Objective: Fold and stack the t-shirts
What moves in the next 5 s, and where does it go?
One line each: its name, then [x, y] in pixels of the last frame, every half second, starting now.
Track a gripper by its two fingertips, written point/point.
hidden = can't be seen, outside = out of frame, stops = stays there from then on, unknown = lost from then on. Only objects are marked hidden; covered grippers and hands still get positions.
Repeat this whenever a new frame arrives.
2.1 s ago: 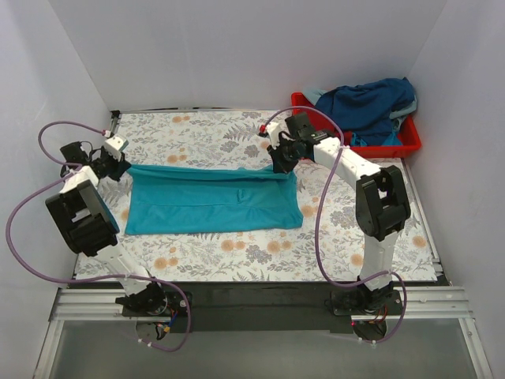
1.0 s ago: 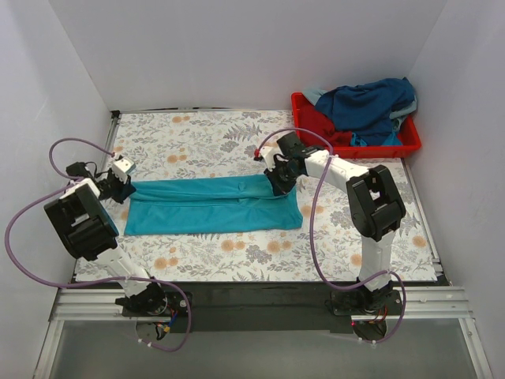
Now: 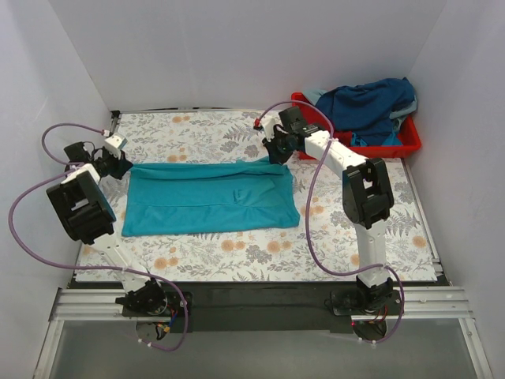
robot's left gripper: [137, 166]/[137, 166] [135, 173]/[135, 173] [140, 190]/[140, 190] [131, 195]/[136, 196] [156, 185]/[160, 187] [153, 189]/[159, 191] [160, 199]/[161, 199] [158, 206]/[163, 209] [186, 180]/[192, 181] [234, 185]/[241, 182] [246, 182]/[253, 179]
robot's right gripper: [271, 160]/[271, 160] [273, 170]/[273, 170] [274, 183]/[274, 183] [275, 188]/[276, 185] [279, 194]/[280, 194] [277, 192]/[280, 188] [276, 195]/[278, 193] [280, 202]/[281, 200] [280, 186]/[284, 184] stops

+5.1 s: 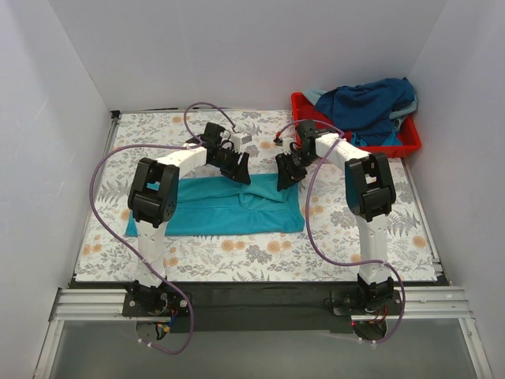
teal t-shirt: [217, 205] [217, 205] [217, 205] [217, 205] [217, 205] [217, 206] [214, 204] [205, 179] [210, 173] [219, 179] [232, 197]
robot's left gripper: [247, 183]/[254, 180] [249, 182]/[253, 180] [251, 183]/[251, 183] [244, 198]/[246, 198] [230, 214]/[234, 215] [197, 176]/[200, 174] [178, 184]/[181, 181] [162, 185]/[165, 183] [187, 202]/[189, 202] [194, 227]/[195, 227] [261, 248]/[262, 249]
robot's right gripper: [278, 189]/[284, 187] [278, 186]/[283, 185] [281, 188]/[281, 188] [276, 201]/[276, 200] [281, 214]/[283, 209] [271, 205]/[273, 201] [270, 210]/[272, 206] [261, 149]/[264, 143] [263, 119]/[273, 108] [276, 140]/[286, 131] [289, 151]/[298, 144]

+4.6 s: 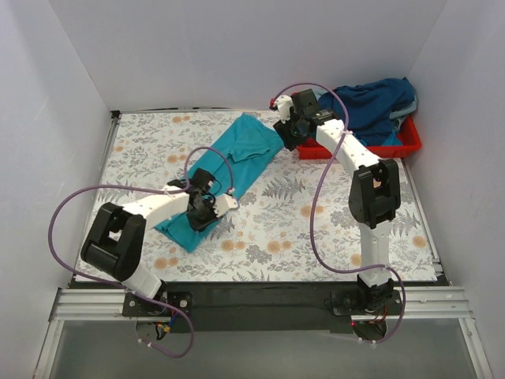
teal t-shirt: [222, 181] [235, 202] [235, 202] [230, 197] [225, 194] [225, 192] [227, 188] [235, 182] [241, 178] stops
robot's left gripper: [206, 236]/[207, 237] [270, 232]/[271, 233] [233, 161]/[233, 161] [231, 159]/[231, 159] [217, 158]/[218, 158] [213, 177]/[213, 176] [218, 175]/[218, 174] [224, 169]/[224, 169] [226, 167]/[227, 166] [209, 149]/[223, 146] [212, 232]/[219, 239]
robot's right gripper: [285, 145]/[295, 137] [287, 153]/[295, 147] [271, 164]/[275, 160] [271, 169]/[275, 167] [262, 164]/[265, 162] [245, 185]/[248, 182] [255, 177]/[258, 174] [266, 166]/[269, 164] [265, 165]/[271, 160] [264, 142]/[275, 118] [270, 237]/[267, 221]

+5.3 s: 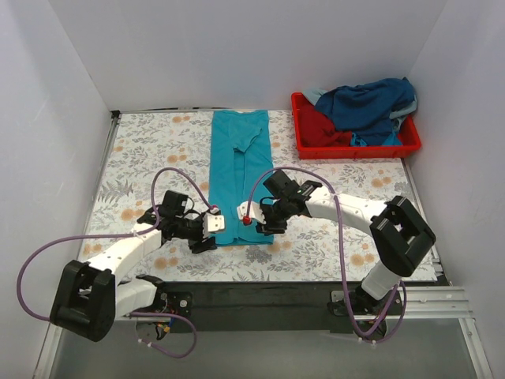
teal t-shirt: [241, 178] [241, 179] [241, 179] [241, 180] [241, 181] [240, 179] [239, 175] [239, 168] [239, 164] stops
robot's left gripper: [215, 244]/[220, 252] [216, 247]/[218, 250] [212, 252]/[214, 255] [214, 248]/[217, 255] [215, 254]/[216, 257] [219, 258]/[219, 258] [220, 218]/[220, 218] [220, 181]/[220, 181] [219, 172]/[219, 172] [217, 170]/[218, 171] [206, 167]/[213, 170]
robot's right gripper: [264, 234]/[262, 225] [267, 242]/[265, 235] [272, 244]/[269, 236] [271, 246]/[266, 234] [269, 245]/[267, 240] [266, 247]/[266, 247] [259, 205]/[259, 205] [258, 172]/[258, 172] [259, 163]/[259, 163] [260, 164]/[259, 153] [267, 161]/[266, 153]

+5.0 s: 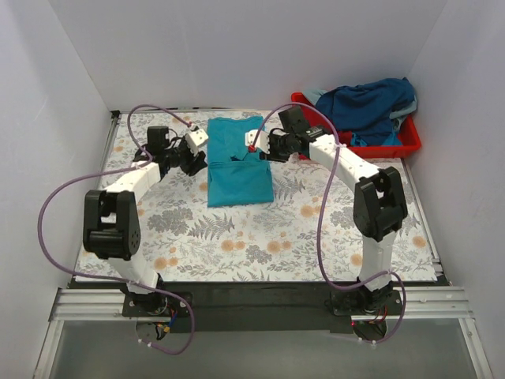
teal t-shirt: [239, 163] [238, 162] [237, 160] [236, 160] [236, 160] [237, 159] [237, 159] [237, 159] [236, 164] [236, 189] [236, 213]
robot's left gripper: [206, 164]/[213, 167] [218, 207]/[224, 211] [219, 210]/[222, 212] [220, 210]/[220, 210] [219, 209]/[221, 211] [217, 209]/[220, 211] [214, 206]/[218, 209] [216, 208]/[216, 208] [215, 198]/[215, 198] [207, 223]/[207, 223] [206, 202]/[206, 202]
robot's right gripper: [267, 159]/[267, 151] [266, 203]/[265, 198] [266, 202]/[265, 198] [266, 201]/[265, 194] [266, 202]/[265, 195] [266, 197]/[266, 197] [266, 197]/[266, 197] [266, 197]/[266, 197] [269, 183]/[269, 183] [272, 202]/[272, 202] [260, 182]/[260, 182]

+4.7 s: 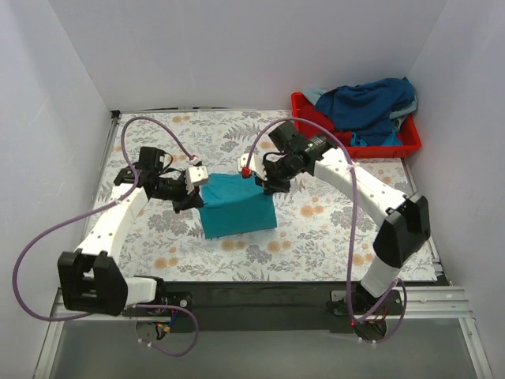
teal t-shirt: [237, 205] [236, 219] [235, 232] [235, 236] [235, 236] [235, 237] [236, 234] [236, 235] [236, 239] [236, 246] [235, 247]
robot's left gripper: [206, 211]/[206, 211] [210, 191]/[210, 191] [209, 220]/[210, 220] [221, 215]/[225, 219] [235, 223]/[238, 228] [237, 230]/[238, 231] [239, 222]/[239, 222] [240, 216]/[240, 216] [237, 235]/[237, 235] [237, 240]/[237, 240] [240, 229]/[240, 229]
robot's right gripper: [265, 192]/[265, 192] [263, 188]/[263, 188] [267, 220]/[267, 218] [252, 184]/[252, 183] [244, 202]/[244, 201] [241, 211]/[241, 211] [241, 217]/[241, 217] [241, 216]/[241, 216] [241, 205]/[241, 204] [243, 218]/[243, 218] [242, 225]/[242, 225]

